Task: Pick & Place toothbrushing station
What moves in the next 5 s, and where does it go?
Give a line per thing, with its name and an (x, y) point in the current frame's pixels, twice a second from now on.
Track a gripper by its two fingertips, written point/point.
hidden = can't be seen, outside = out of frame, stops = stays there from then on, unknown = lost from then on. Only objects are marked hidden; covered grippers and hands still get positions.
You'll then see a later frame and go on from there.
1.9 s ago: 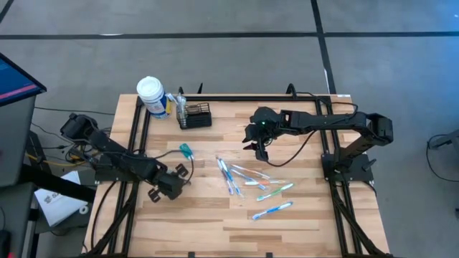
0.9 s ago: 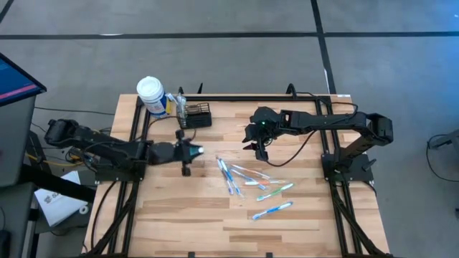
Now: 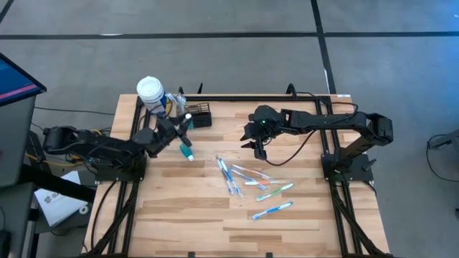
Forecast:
teal tube with white cap: (188, 122) (189, 117) (190, 113) (190, 111) (191, 114) (194, 115) (195, 115) stops
robot's left gripper: (189, 113)/(192, 116) (190, 109)/(193, 111) (194, 104)/(198, 106) (191, 104)/(194, 105) (191, 107)/(194, 108) (194, 108)/(197, 109) (194, 109)/(198, 110) (194, 109)/(198, 110) (194, 109)/(198, 110) (198, 106)/(202, 108) (208, 123)/(211, 128)

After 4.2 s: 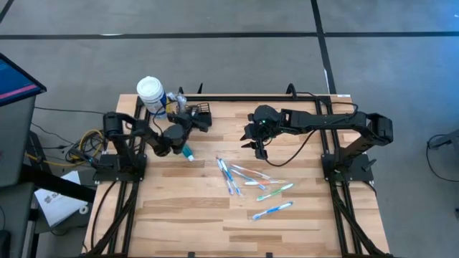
robot's left gripper: (194, 107)/(198, 108) (203, 112)/(207, 115) (205, 130)/(207, 134) (195, 150)/(195, 151) (194, 157)/(192, 159) (193, 155)/(189, 159) (195, 156)/(190, 160) (194, 159)/(189, 162) stops

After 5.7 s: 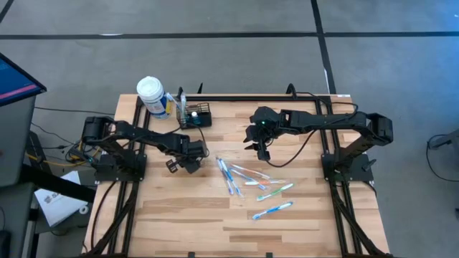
teal tube with white cap: hidden hidden hidden hidden (195, 138) (198, 124) (195, 117) (190, 111) (193, 108) stops
robot's left gripper: (192, 160)/(189, 162) (194, 160)/(191, 162) (195, 161)/(192, 163) (197, 156)/(195, 159) (203, 142)/(202, 146) (204, 121)/(205, 125) (200, 111)/(202, 115) (192, 104)/(195, 107) (193, 100)/(196, 102) stops

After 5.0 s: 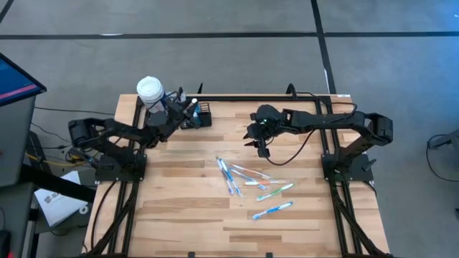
teal tube with white cap: (195, 107) (196, 108) (197, 108) (198, 108) (198, 109) (197, 111) (197, 111) (198, 113) (199, 117) stops

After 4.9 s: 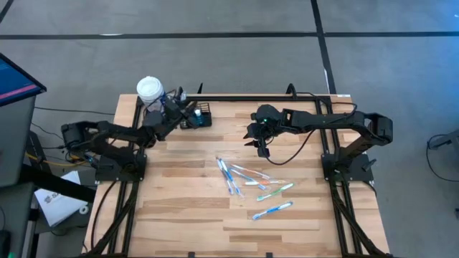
green toothbrush: (275, 192) (275, 192) (275, 192) (275, 192) (275, 192) (275, 192) (275, 192) hidden hidden hidden (247, 153)
robot's left gripper: (195, 98)/(198, 100) (201, 112)/(202, 114) (209, 138)/(209, 140) (210, 146)/(210, 148) stops
robot's right gripper: (245, 145)/(244, 139) (244, 146)/(244, 141) (248, 161)/(247, 156) (263, 179)/(262, 173) (274, 189)/(274, 183) (275, 198)/(274, 192) (266, 200)/(266, 194) (264, 201)/(263, 195) (263, 198)/(263, 197) (252, 178)/(252, 178) (244, 147)/(244, 147)

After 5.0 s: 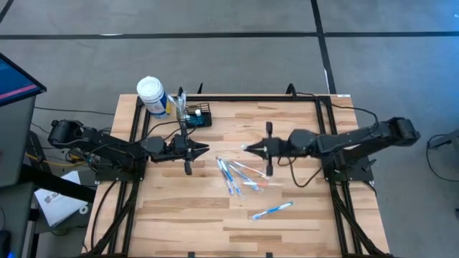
green toothbrush: (247, 153) (237, 125) (224, 113) (214, 100) (208, 93) (204, 91) (205, 90) (205, 89) (204, 89) (204, 90) (203, 93)
robot's right gripper: (244, 147)/(244, 147) (236, 121)/(236, 121) (225, 106)/(225, 106) (214, 92)/(214, 92) (207, 84)/(207, 84) (204, 83)/(204, 83) (204, 82)/(204, 81) (204, 80)/(204, 80) (203, 81)/(203, 81) stops

